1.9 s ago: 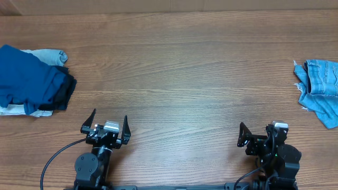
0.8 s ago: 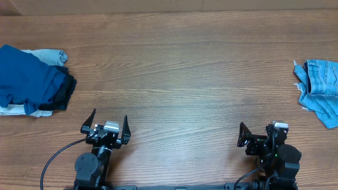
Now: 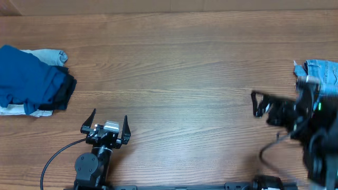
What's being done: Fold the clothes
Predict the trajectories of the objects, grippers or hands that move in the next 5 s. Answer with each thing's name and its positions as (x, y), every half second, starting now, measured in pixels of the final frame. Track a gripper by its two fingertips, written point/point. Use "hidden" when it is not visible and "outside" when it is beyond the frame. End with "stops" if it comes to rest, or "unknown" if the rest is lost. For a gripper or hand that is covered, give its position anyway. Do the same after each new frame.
light blue jeans: (322, 91) (322, 91) (322, 91) (322, 91) (322, 91) (313, 65) (314, 76) (302, 76) (266, 60) (232, 71) (222, 76)
robot's left gripper: (97, 110)/(126, 116) (97, 110)/(126, 116) (113, 117)/(138, 124) (106, 80)/(136, 85) (117, 87)/(143, 91) (119, 83)/(145, 88) (120, 82)/(146, 87) (120, 84)/(146, 89) (69, 67)/(109, 71) (59, 69)/(101, 70) (59, 69)/(101, 71)
robot's right gripper: (252, 93)/(278, 99) (266, 72)/(287, 90) (305, 74)/(319, 100) (322, 68)/(335, 95) (321, 88)/(324, 103) outside outside outside (196, 27)/(198, 28) (218, 52)/(221, 52) (159, 62)/(183, 52)

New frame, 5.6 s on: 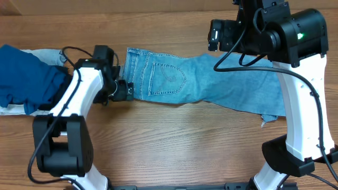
light blue jeans: (209, 82) (209, 82) (209, 82) (171, 77) (164, 76) (165, 77) (203, 87) (211, 137) (188, 97) (186, 83) (188, 83)
robot's left gripper: (109, 100)/(133, 98) (115, 93)/(136, 88) (126, 90)/(135, 87) (100, 40)/(100, 40) (96, 44)/(96, 44) (96, 44)/(96, 44) (86, 55)/(86, 55) (77, 126)/(78, 126) (95, 34)/(96, 34) (104, 22)/(119, 18) (117, 38)/(123, 39)
robot's right gripper: (210, 38)/(242, 41) (209, 39)/(242, 42) (210, 39)/(242, 41) (266, 33)/(294, 49) (236, 97)/(250, 110) (245, 103)/(245, 103) outside outside (320, 49)/(321, 49) (286, 36)/(289, 39) (288, 44)/(299, 51)

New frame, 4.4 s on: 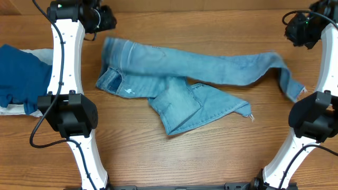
robot's left gripper: (106, 25)/(116, 22) (127, 48)/(132, 48) (119, 64)/(130, 67) (129, 77)/(143, 80) (129, 79)/(143, 82) (129, 78)/(144, 81) (128, 78)/(146, 81) (146, 75)/(146, 75) (140, 2)/(140, 2) (136, 71)/(136, 71) (124, 81)/(141, 83)
robot's right gripper: (286, 36)/(288, 38) (279, 54)/(287, 60) (276, 65)/(293, 79) (244, 84)/(251, 91) (248, 83)/(258, 92) (253, 69)/(253, 69) (267, 57)/(269, 60) (265, 45)/(277, 58) (246, 61)/(262, 69) (244, 78)/(262, 88) (235, 96)/(255, 109)

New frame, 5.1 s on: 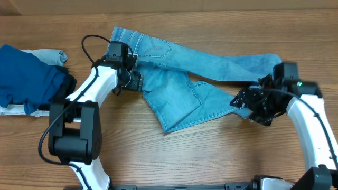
light blue jeans: (186, 78) (186, 78) (194, 75) (228, 81) (224, 85) (210, 70) (190, 46) (205, 39) (198, 61) (192, 80) (187, 84)
robot's left gripper: (124, 82)/(142, 84) (125, 85)/(142, 87) (124, 79)/(139, 81) (125, 81)/(143, 82) (144, 96)/(145, 96) (77, 31)/(77, 31) (85, 4)/(86, 4) outside (95, 47)/(102, 45) (149, 73)/(153, 74) (155, 114)/(155, 114)
robot's right gripper: (230, 104)/(248, 117) (221, 106)/(229, 114) (269, 91)/(269, 91) outside (330, 89)/(330, 89) (330, 85)/(330, 85) (326, 70)/(326, 70) outside (308, 90)/(314, 99) (295, 78)/(300, 85) (286, 78)/(291, 84)

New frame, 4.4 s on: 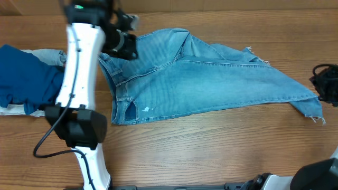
light blue jeans: (193, 79) (188, 83) (183, 87) (180, 90) (185, 88) (189, 86) (186, 88) (185, 89) (180, 92) stops
robot's left gripper: (133, 56)/(139, 57) (157, 109)/(157, 109) (131, 120)/(131, 120) (118, 117)/(118, 117) (118, 118)/(118, 118) (118, 118)/(118, 118) (118, 119)/(118, 119) (147, 110)/(148, 110) (132, 127)/(132, 127) (126, 128)/(126, 128) (126, 128)/(126, 128)
robot's right gripper: (310, 79)/(315, 87) (286, 78)/(291, 84) (284, 83)/(292, 92) (303, 111)/(310, 129) (302, 106)/(304, 117) (310, 84)/(310, 84) (323, 85)/(327, 96) (298, 78)/(307, 94) (298, 90)/(304, 106) (301, 97)/(304, 108) (306, 67)/(306, 67)

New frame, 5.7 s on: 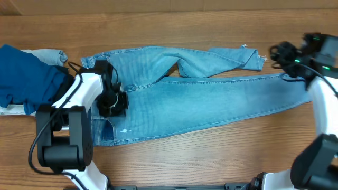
light blue jeans: (182, 94) (181, 94) (183, 91) (183, 90) (184, 90) (184, 90) (185, 90) (186, 90) (187, 91) (188, 91) (190, 90)
robot's left gripper: (125, 116)/(125, 116) (125, 73)/(132, 73) (128, 90)/(132, 90) (128, 90)/(132, 90) (128, 90)/(132, 90) (129, 89)/(133, 89) stops
robot's right gripper: (269, 49)/(280, 60) (242, 52)/(250, 63) (254, 29)/(254, 29) (276, 39)/(276, 39) (271, 45)/(274, 57) (268, 19)/(274, 35) (264, 39)/(266, 46) (281, 36)/(281, 36) (272, 49)/(285, 64) (277, 63)/(286, 73) (317, 48)/(317, 48)

